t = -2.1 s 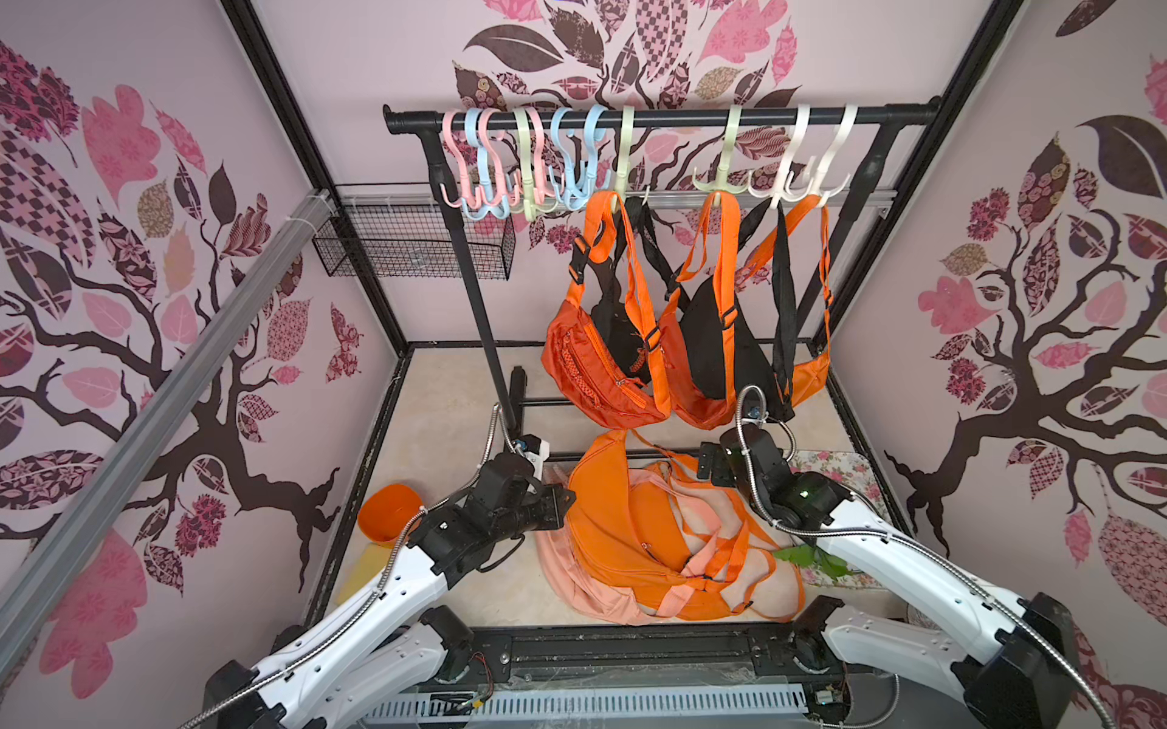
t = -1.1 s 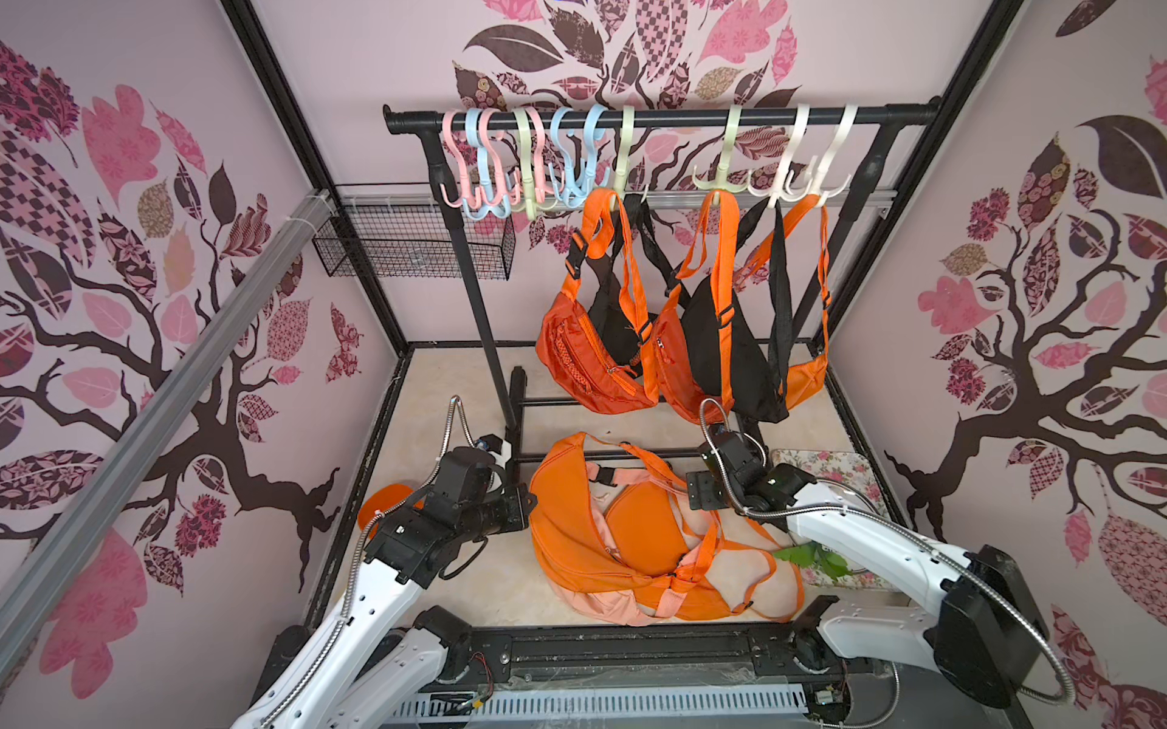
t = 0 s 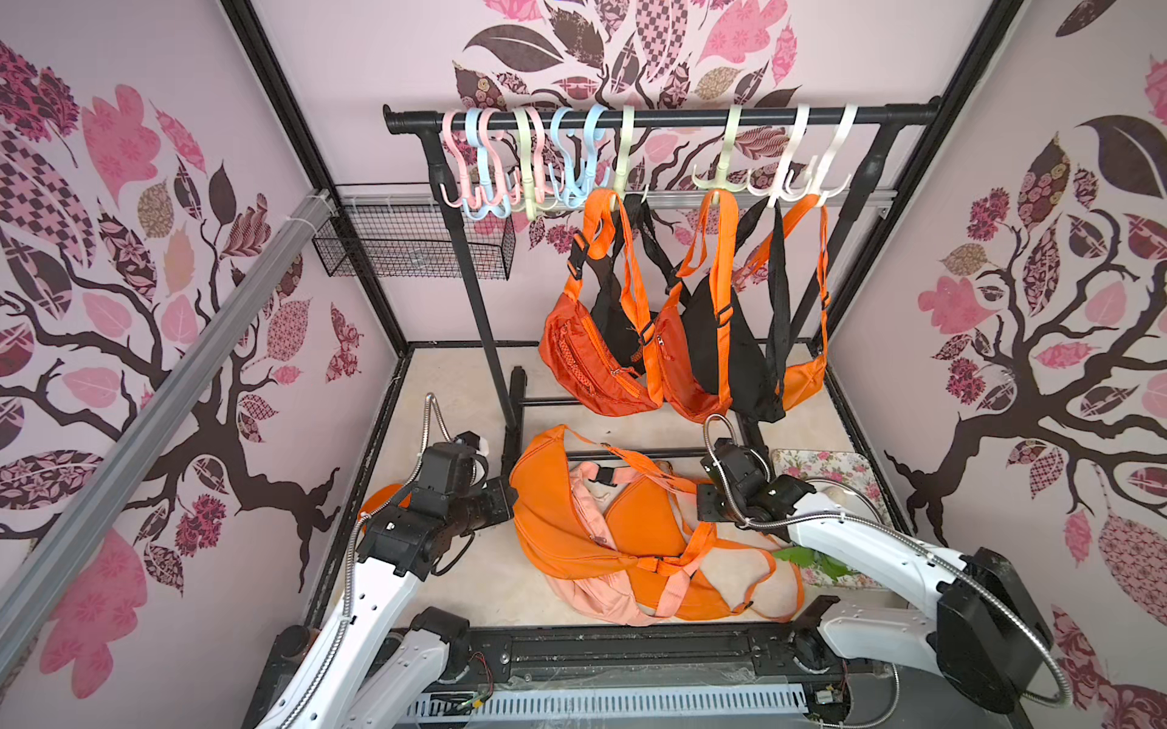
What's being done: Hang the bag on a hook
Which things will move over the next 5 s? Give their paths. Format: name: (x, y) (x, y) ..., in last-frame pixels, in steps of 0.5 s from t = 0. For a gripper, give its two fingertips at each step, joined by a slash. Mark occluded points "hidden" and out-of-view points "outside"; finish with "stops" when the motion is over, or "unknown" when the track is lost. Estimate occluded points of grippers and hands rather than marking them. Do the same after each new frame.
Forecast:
bright orange crescent bag: (574, 519) (567, 507) (563, 492) (563, 476) (558, 477) (554, 481) (549, 484) (547, 486) (545, 488) (545, 476) (542, 443)
left gripper: (516, 490)/(516, 496) (512, 479)/(512, 485) (516, 472)/(516, 477) (522, 461)/(523, 467) (515, 462)/(517, 468) (511, 463)/(511, 469) (506, 465)/(506, 470) (504, 465)/(504, 470) (502, 468)/(502, 473) (494, 472)/(497, 477) (472, 470)/(478, 476)
right gripper: (698, 496)/(702, 512) (684, 487)/(686, 499) (682, 488)/(684, 499) (678, 488)/(680, 499) (675, 487)/(678, 500) (670, 487)/(674, 502) (666, 487)/(671, 505) (658, 482)/(663, 500) (647, 487)/(652, 503) (664, 463)/(667, 471) (702, 368)/(704, 375)

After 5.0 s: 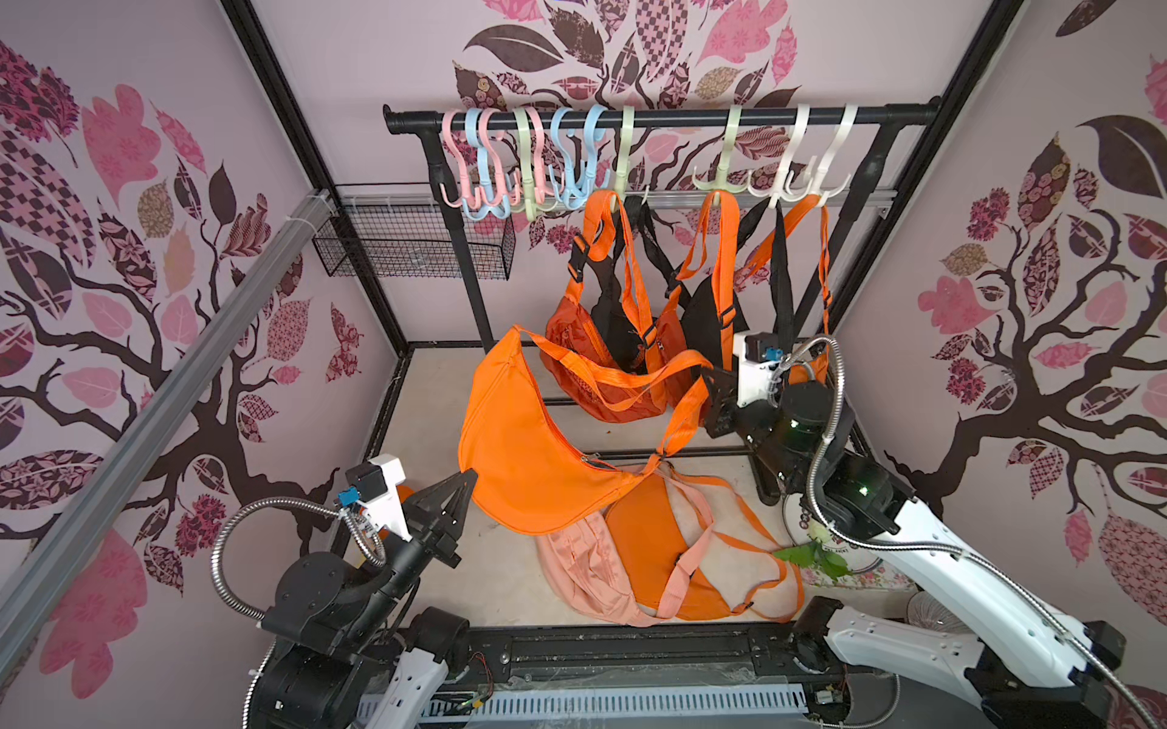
bright orange crescent bag: (542, 443) (485, 391) (426, 345) (401, 317) (432, 311) (442, 313) (469, 336) (519, 375) (537, 373) (554, 372) (552, 375)
left gripper: (472, 470)/(478, 476) (422, 444)/(429, 448) (376, 416)/(385, 418) (358, 375)/(366, 376) (384, 351)/(391, 353) (402, 335)/(409, 337) (428, 352)/(435, 354) (470, 410)/(478, 416) (512, 458)/(517, 471) (551, 504)/(553, 524) (556, 518)/(558, 538)
right gripper: (702, 368)/(704, 375) (645, 272)/(647, 279) (572, 201)/(573, 208) (533, 200)/(535, 207) (546, 189)/(548, 196) (538, 207)/(544, 211) (547, 222)/(559, 223) (591, 280)/(608, 277) (644, 377)/(654, 388) (693, 470)/(697, 494) (695, 499)/(698, 521)

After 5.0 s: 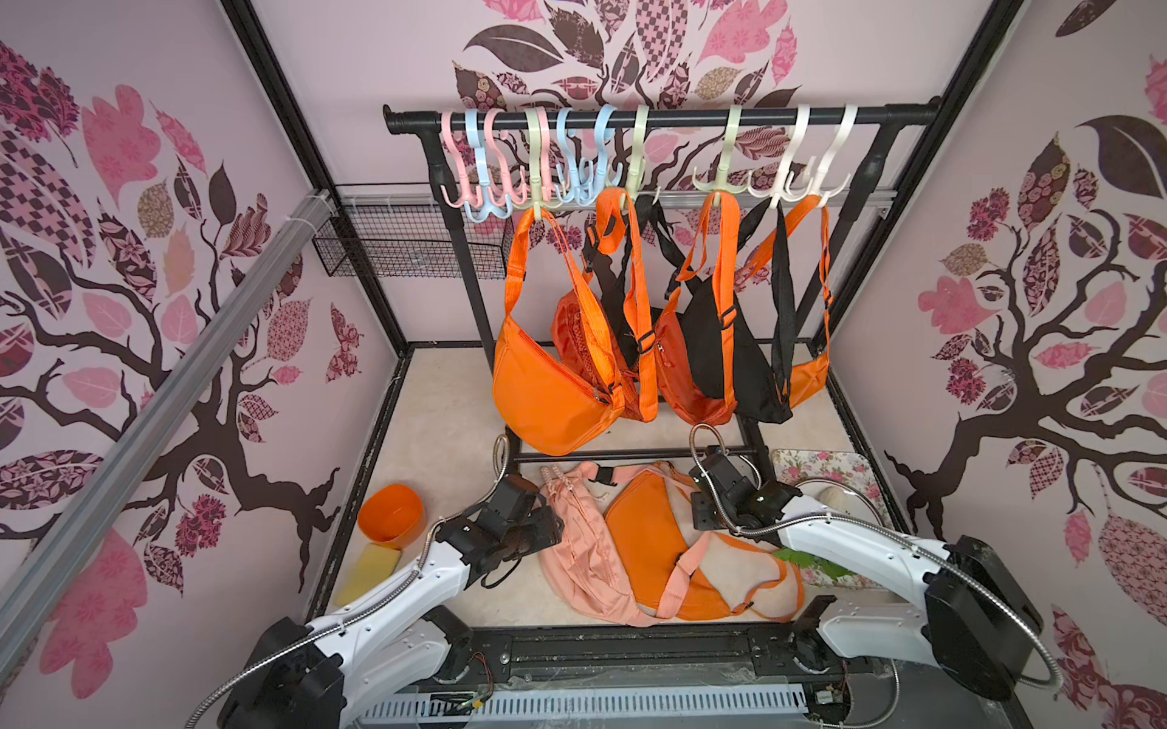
pink sling bag: (605, 554) (602, 546) (589, 518) (578, 491) (571, 460) (550, 430) (491, 401) (433, 372) (515, 393) (537, 406) (536, 424)
left gripper: (556, 518)/(558, 538) (553, 522)/(555, 530) (534, 506)/(537, 511) (519, 497)/(523, 502) (510, 493)/(515, 498) (491, 482)/(497, 486) (445, 449)/(452, 451) (398, 416)/(407, 417) (462, 393)/(469, 396) (493, 360)/(513, 370) (485, 339)/(503, 346)
right gripper: (695, 499)/(698, 521) (695, 491)/(698, 504) (697, 442)/(699, 451) (711, 373)/(713, 380) (696, 309)/(698, 317) (665, 258)/(667, 265) (587, 239)/(589, 247) (510, 221)/(512, 228) (495, 264)/(497, 272) (511, 274)/(513, 282) (525, 276)/(527, 283)

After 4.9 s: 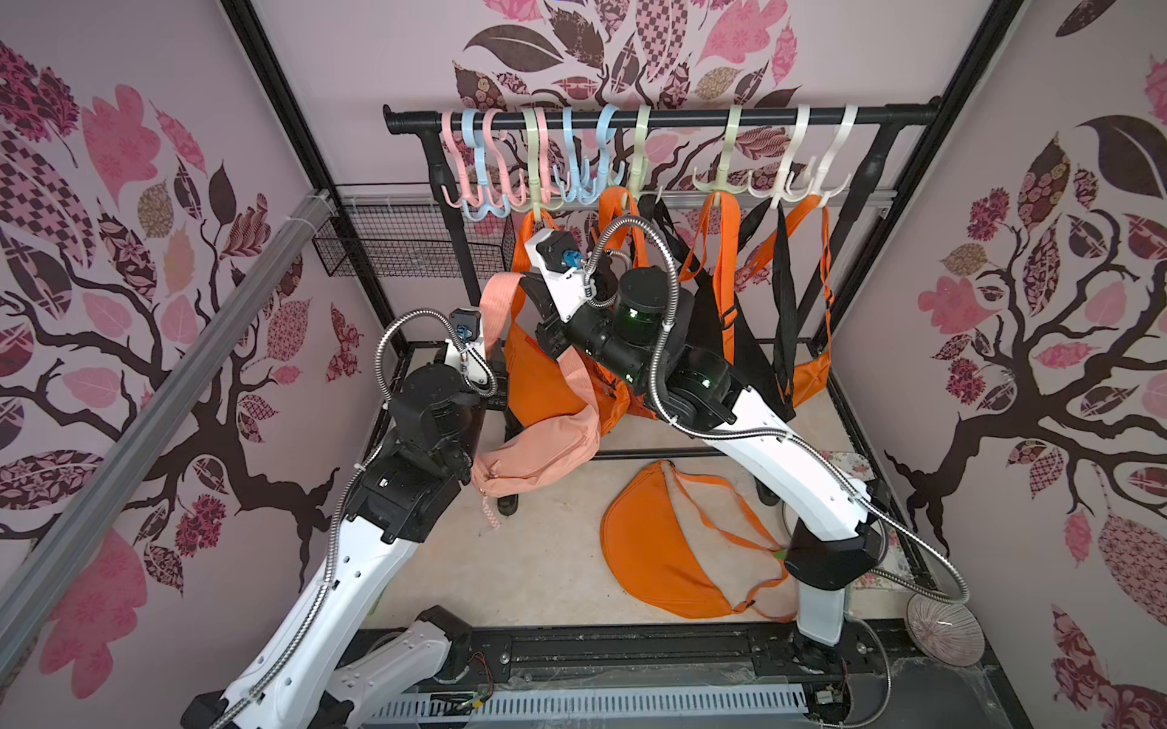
bright orange crescent bag: (554, 368) (551, 364) (551, 366) (552, 370) (554, 368) (554, 362) (554, 355) (551, 343) (556, 347) stops
pink sling bag: (536, 426) (536, 416) (523, 419) (523, 390) (509, 374) (511, 367) (512, 361) (521, 371) (538, 386) (560, 397) (562, 378)
left gripper: (483, 339)/(505, 346) (490, 341)/(498, 344) (456, 304)/(463, 308) (439, 261)/(447, 264) (429, 235)/(436, 239) (440, 223)/(448, 227) (452, 211)/(459, 215) (477, 258)/(483, 263) (531, 312)/(536, 320) (576, 320)/(581, 329) (563, 312)/(569, 320)
right gripper: (522, 277)/(523, 284) (534, 273)/(536, 281) (542, 275)/(543, 282) (536, 244)/(538, 252) (523, 230)/(525, 237) (530, 218)/(532, 225) (536, 206)/(538, 213) (547, 225)/(549, 232) (567, 233)/(569, 241) (581, 245)/(583, 252) (598, 247)/(600, 255)

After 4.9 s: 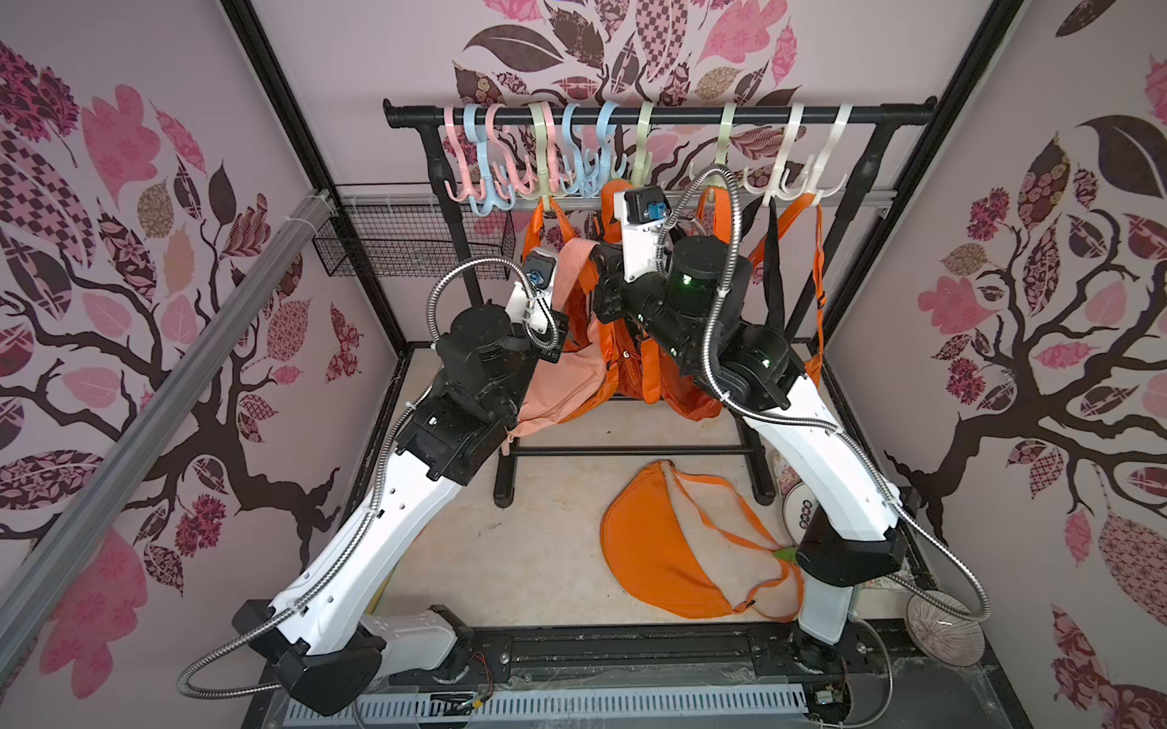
bright orange crescent bag: (560, 348) (560, 354) (558, 358) (558, 359) (557, 360) (555, 362) stops
pink sling bag: (560, 374) (573, 397) (589, 405) (588, 407) (585, 410) (594, 415) (620, 418) (639, 416) (640, 417) (638, 409) (634, 395)
left gripper: (560, 312)/(565, 319) (578, 313)/(583, 323) (608, 310)/(615, 321) (612, 305)/(623, 319) (617, 303)/(630, 319) (632, 305)/(646, 323) (629, 303)/(642, 325) (620, 314)/(637, 341) (646, 340)/(672, 375) (638, 332)/(658, 359) (607, 303)/(613, 310)
right gripper: (594, 248)/(596, 255) (615, 246)/(616, 253) (625, 243)/(627, 250) (629, 246)/(631, 253) (631, 249)/(633, 256) (640, 252)/(641, 259) (669, 253)/(671, 260) (691, 250)/(693, 257) (687, 251)/(689, 258) (691, 253)/(693, 260) (700, 255)/(702, 262)

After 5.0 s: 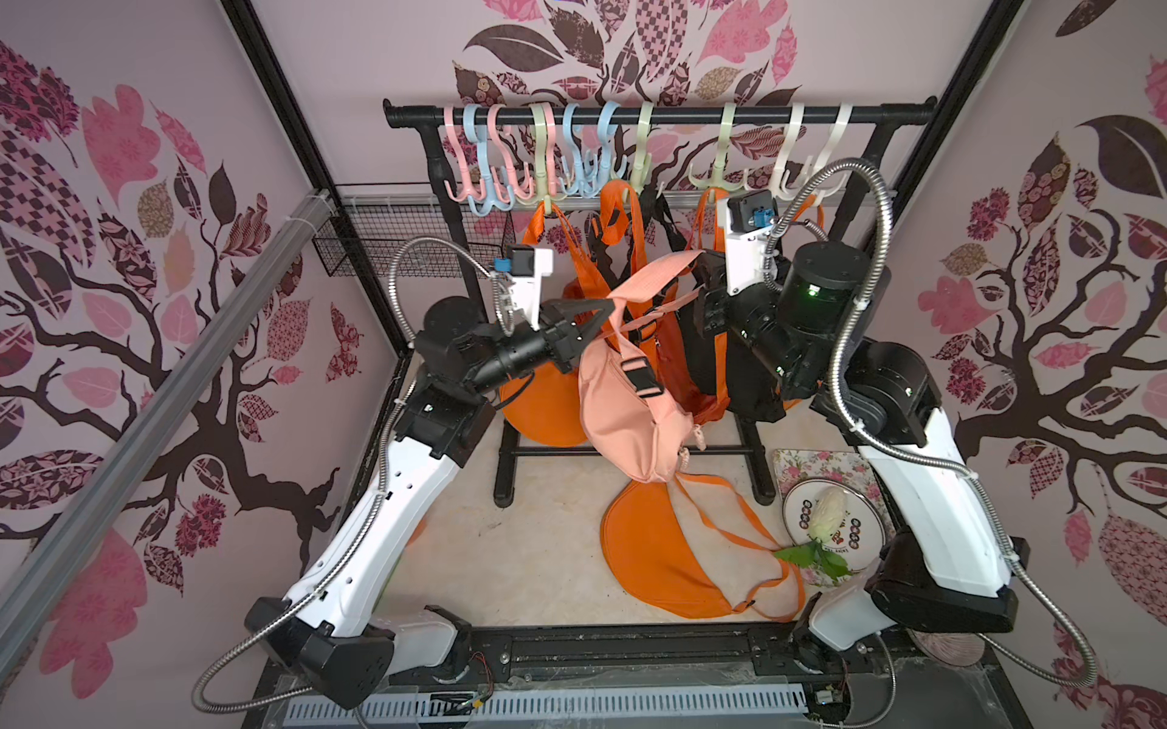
bright orange crescent bag: (551, 370) (552, 367) (552, 364) (551, 368) (549, 372) (547, 375) (543, 363) (539, 350) (537, 346) (536, 348) (534, 334)
pink sling bag: (634, 395) (682, 401) (729, 406) (698, 395) (667, 383) (636, 372) (630, 355) (624, 338) (623, 337) (625, 347) (611, 319)
left gripper: (607, 303)/(613, 310) (641, 304)/(656, 327) (675, 306)/(700, 344) (653, 284)/(671, 312) (631, 261)/(642, 280) (609, 239)/(613, 248) (597, 248)/(600, 263) (585, 257)/(587, 279) (573, 294)/(578, 317) (573, 385)/(577, 406) (602, 485)/(585, 516)
right gripper: (700, 255)/(702, 262) (709, 236)/(711, 243) (718, 217)/(720, 224) (709, 213)/(711, 221) (699, 210)/(701, 217) (689, 206)/(691, 213) (681, 235)/(688, 236) (672, 265)/(685, 258) (680, 317)/(693, 317) (705, 404)/(711, 426) (713, 474)/(713, 499)

